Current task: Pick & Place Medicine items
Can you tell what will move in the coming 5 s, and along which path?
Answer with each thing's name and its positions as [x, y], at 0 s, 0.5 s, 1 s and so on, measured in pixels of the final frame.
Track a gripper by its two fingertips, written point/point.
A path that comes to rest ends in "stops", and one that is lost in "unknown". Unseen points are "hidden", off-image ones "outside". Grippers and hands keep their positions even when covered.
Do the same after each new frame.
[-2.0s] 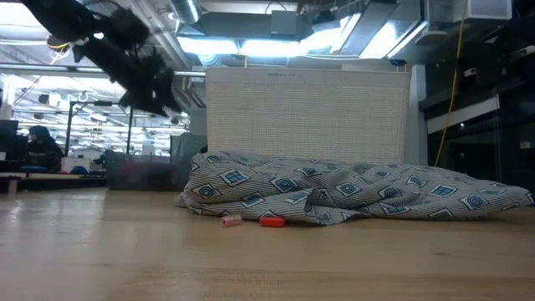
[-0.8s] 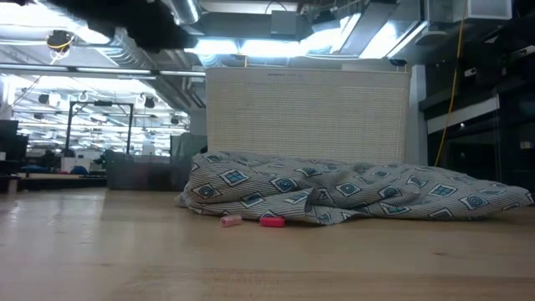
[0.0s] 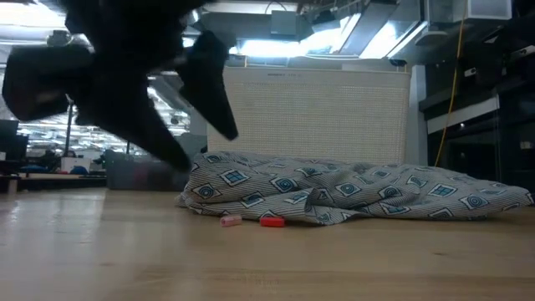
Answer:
patterned hospital gown: [344, 189] [343, 189] [346, 190] [349, 190] [340, 174] [334, 142] [338, 110] [338, 76] [329, 39] [321, 42] [313, 54]
black robot gripper: [186, 168]/[233, 137] [207, 213]/[241, 173] [222, 214]/[242, 173] [233, 213]/[241, 185] [254, 167]/[256, 150] [270, 85]/[272, 72] outside outside outside outside outside

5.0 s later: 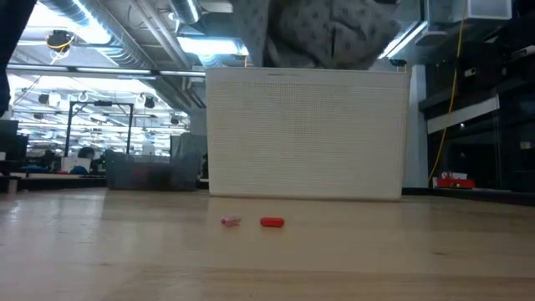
patterned hospital gown: [313, 54] [305, 96] hidden hidden hidden hidden hidden hidden hidden hidden hidden
black robot gripper: outside outside [279, 83]/[282, 81] [271, 102]/[275, 99] [271, 91]/[278, 88] [267, 44]/[271, 44] [227, 16]/[239, 21] [172, 19]/[208, 35] [169, 108]/[217, 129] [283, 164]/[267, 158] [272, 200]/[282, 191]

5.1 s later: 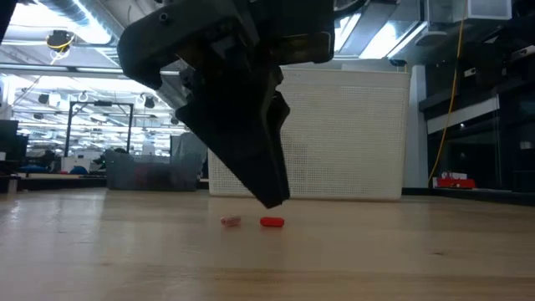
black robot gripper: [270, 207]/[285, 198] [270, 220]/[279, 213] [263, 220]/[267, 215] [201, 162]/[208, 159] [86, 96]/[91, 94] outside outside outside outside [168, 125]/[199, 126] [217, 198]/[237, 194]

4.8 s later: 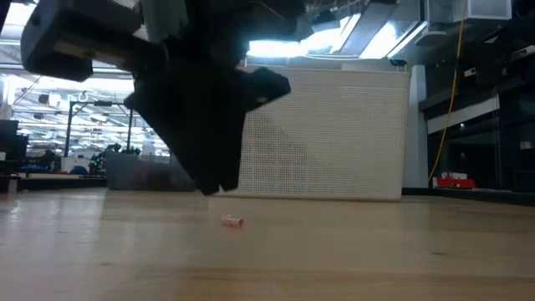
black robot gripper: [209, 194]/[230, 190] [228, 204]/[247, 200] [224, 205]/[244, 201] [225, 219]/[245, 215] outside outside outside outside outside outside outside

